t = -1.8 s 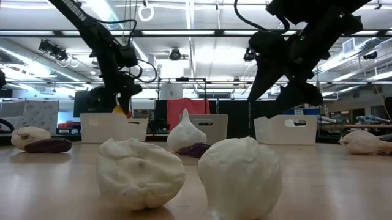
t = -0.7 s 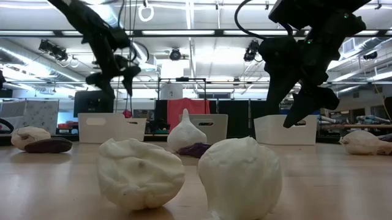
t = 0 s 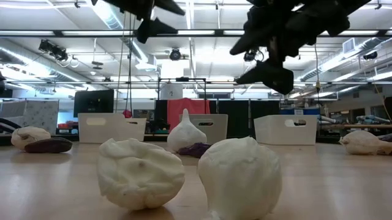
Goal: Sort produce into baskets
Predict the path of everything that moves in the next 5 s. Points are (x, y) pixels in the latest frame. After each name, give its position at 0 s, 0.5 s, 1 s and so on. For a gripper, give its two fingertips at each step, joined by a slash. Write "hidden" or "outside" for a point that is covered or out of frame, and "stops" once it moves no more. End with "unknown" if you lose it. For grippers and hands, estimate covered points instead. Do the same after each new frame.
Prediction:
purple eggplant: (387, 139) (387, 139) (387, 139) (387, 139) (387, 139) (379, 132) (341, 119) (284, 104) (227, 89) (216, 114) (209, 122)
robot's left gripper: (178, 32)/(185, 15) (176, 26)/(181, 6) (169, 41)/(174, 18) (188, 63)/(194, 39) (195, 60)/(200, 35) (197, 62)/(203, 37) (177, 98)/(185, 77) (164, 108)/(169, 88) (178, 99)/(186, 79) (185, 93)/(193, 73) (198, 72)/(203, 51)
robot's right gripper: (232, 53)/(238, 81) (244, 44)/(249, 70) (314, 95)/(322, 106) (381, 108)/(391, 107) outside outside (328, 101)/(336, 103) (234, 79)/(243, 85) (223, 85)/(229, 90) (211, 106)/(217, 113) (209, 101)/(218, 112)

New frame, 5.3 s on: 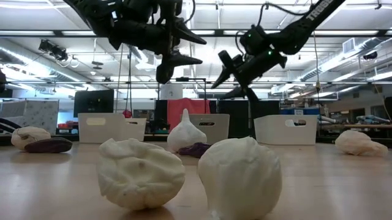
purple eggplant: (48, 145) (48, 145) (48, 145) (60, 138) (89, 121) (133, 98) (182, 89) (205, 93) hidden hidden hidden
robot's left gripper: (203, 61)/(206, 43) (168, 63)/(172, 50) (86, 101)/(86, 92) (66, 141)/(58, 137) (71, 151)/(67, 150) (151, 92)/(152, 90) (190, 88)/(192, 86) (204, 104)/(212, 100) (216, 74)/(219, 63) (224, 67)/(210, 56) (225, 104)/(210, 95)
robot's right gripper: (210, 87)/(218, 98) (215, 64)/(221, 77) (213, 68)/(220, 80) (211, 67)/(219, 80) (207, 62)/(215, 76) (245, 81)/(257, 92) (264, 83)/(279, 92) (290, 90)/(308, 97) (295, 92)/(306, 98) (293, 93)/(303, 97) (318, 96)/(326, 101)

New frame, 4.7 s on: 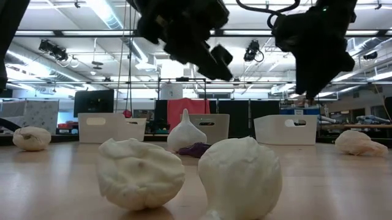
purple eggplant: (197, 150) (197, 150) (197, 151) (204, 140) (227, 93) (208, 94) hidden hidden hidden hidden hidden
pointed white garlic bulb: (186, 134) (186, 134) (183, 134) (169, 134) stops
robot's left gripper: (229, 80)/(214, 70) (219, 117)/(203, 111) (214, 138)/(199, 141) (210, 145)/(205, 146) (239, 93)/(239, 91) (206, 100)/(207, 99) (199, 103)/(203, 101) (193, 101)/(197, 97) (219, 77)/(225, 68) (208, 73)/(217, 61) (217, 49)/(227, 32)
robot's right gripper: (300, 94)/(309, 99) (321, 95)/(331, 100) (327, 92)/(339, 98) (334, 91)/(346, 98) (353, 94)/(366, 100) outside outside outside outside outside outside

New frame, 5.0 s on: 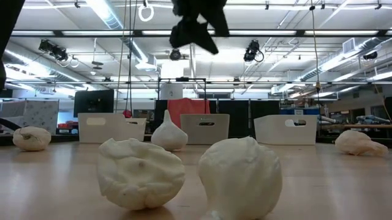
curved purple eggplant: hidden hidden hidden hidden hidden (252, 10) (246, 9) (241, 5) (229, 26) (214, 59) (202, 91)
robot's left gripper: (216, 53)/(226, 36) (197, 42)/(205, 26) (191, 30)/(198, 9) (222, 5)/outside outside (222, 13)/outside (231, 4)/outside (234, 4)/outside (231, 17)/(232, 16) (213, 65)/(213, 65) (199, 90)/(199, 90)
robot's right gripper: outside outside outside outside (297, 43)/(297, 45) (265, 19)/(265, 21) (255, 23)/(255, 24) (247, 15)/(248, 17) (243, 20)/(244, 22) (244, 49)/(254, 55) (240, 57)/(251, 61)

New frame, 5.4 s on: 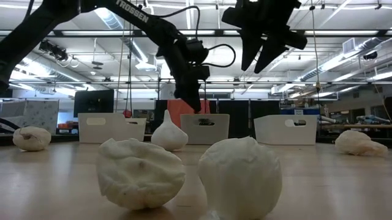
purple eggplant: hidden hidden hidden hidden hidden hidden (89, 94) (141, 88) (192, 119) (215, 143) (223, 143)
robot's left gripper: (199, 111)/(200, 110) (197, 89)/(199, 85) (179, 57)/(180, 51) (93, 52)/(93, 36) outside outside outside (157, 95)/(159, 92) (189, 103)/(193, 100) (193, 96)/(196, 92) (210, 95)/(205, 92)
robot's right gripper: (245, 70)/(257, 73) (240, 74)/(249, 77) (249, 81)/(256, 84) (252, 86)/(257, 90) (252, 91)/(257, 98) (253, 91)/(257, 98) (265, 81)/(268, 91) (268, 90)/(275, 95) (247, 95)/(257, 100) (255, 99)/(266, 104) (307, 118)/(308, 120)

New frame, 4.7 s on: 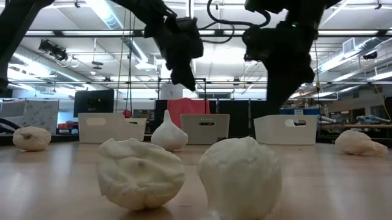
purple eggplant: (223, 143) (223, 143) (223, 143) (223, 143) (223, 133) (221, 92) hidden hidden hidden hidden hidden
robot's left gripper: (194, 90)/(194, 86) (225, 95)/(225, 92) (224, 128)/(231, 124) (223, 149)/(230, 147) (224, 134)/(225, 134) (222, 92)/(222, 91) (207, 97)/(211, 95) (183, 97)/(186, 94) (127, 101)/(128, 97) (59, 117)/(56, 114) (40, 133)/(34, 131)
robot's right gripper: (270, 104)/(276, 108) (332, 119)/(332, 121) (381, 115)/(386, 117) outside (379, 113)/(383, 115) (367, 113)/(374, 114) (349, 113)/(359, 115) (327, 115)/(336, 115) (280, 105)/(288, 108) (253, 103)/(260, 105) (247, 101)/(254, 104)

